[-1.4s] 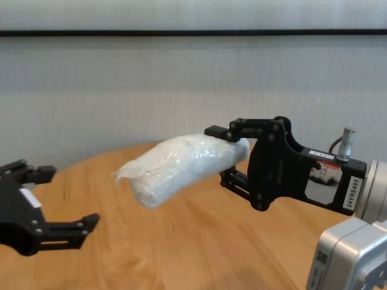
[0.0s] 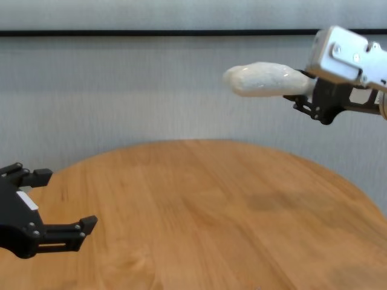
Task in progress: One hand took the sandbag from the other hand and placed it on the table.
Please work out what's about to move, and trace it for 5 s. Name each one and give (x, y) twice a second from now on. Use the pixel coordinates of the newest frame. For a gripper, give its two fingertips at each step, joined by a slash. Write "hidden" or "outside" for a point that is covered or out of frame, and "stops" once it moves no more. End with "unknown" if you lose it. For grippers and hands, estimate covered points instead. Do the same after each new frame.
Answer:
white wrapped sandbag: (270, 81) (274, 126) (281, 156) (282, 168) (282, 174) (283, 178) (287, 181) (290, 185) stops
robot's right gripper: (279, 100)/(283, 83) (288, 142)/(294, 128) (293, 171)/(298, 157) (297, 182)/(302, 167) (298, 189)/(302, 174) (299, 193)/(303, 178) (302, 195)/(307, 181) (305, 199)/(310, 185) (308, 204)/(312, 190) stops

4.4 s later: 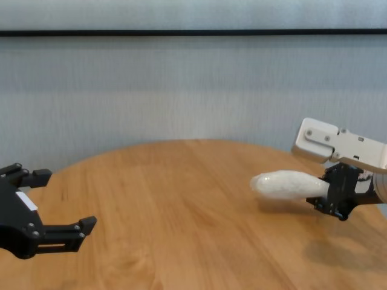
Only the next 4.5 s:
robot's right gripper: (309, 203)/(313, 189) (308, 201)/(313, 187) (307, 204)/(313, 186) (304, 211)/(314, 179) (301, 211)/(313, 170) (282, 179)/(301, 139) (264, 138)/(294, 99) (260, 134)/(293, 96) stops

